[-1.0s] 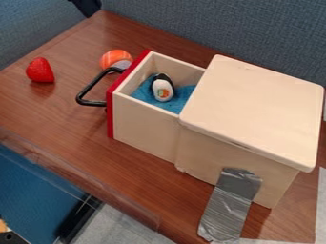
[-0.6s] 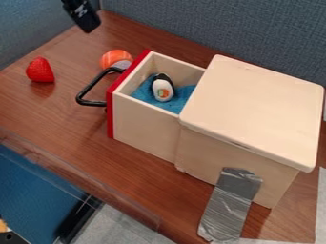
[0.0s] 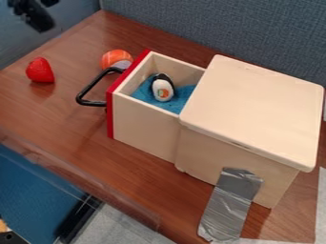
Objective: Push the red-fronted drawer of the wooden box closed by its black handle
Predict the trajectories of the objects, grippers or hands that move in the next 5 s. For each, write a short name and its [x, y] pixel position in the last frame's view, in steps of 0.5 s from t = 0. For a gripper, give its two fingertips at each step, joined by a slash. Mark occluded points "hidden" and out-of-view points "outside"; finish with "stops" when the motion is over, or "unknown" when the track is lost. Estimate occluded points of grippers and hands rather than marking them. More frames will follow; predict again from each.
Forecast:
red-fronted wooden drawer with black handle: [152, 104] [152, 104] [152, 104] [152, 105] [153, 105] [171, 112] [185, 117] [198, 122] [219, 130] [228, 133] [228, 133]
black and white toy sushi roll: [162, 88] [162, 88] [162, 88] [163, 88] [163, 88] [180, 94] hidden hidden hidden hidden hidden
black robot gripper: [47, 30]/[53, 4] [53, 54]/[60, 29] [60, 78]/[66, 54] [77, 87]/[84, 63] [86, 98]/[93, 73] [100, 104]/[107, 77] [112, 107]/[118, 80] [124, 110]/[129, 82] [139, 117]/[145, 89] [146, 117]/[152, 89] [145, 105]/[151, 76]

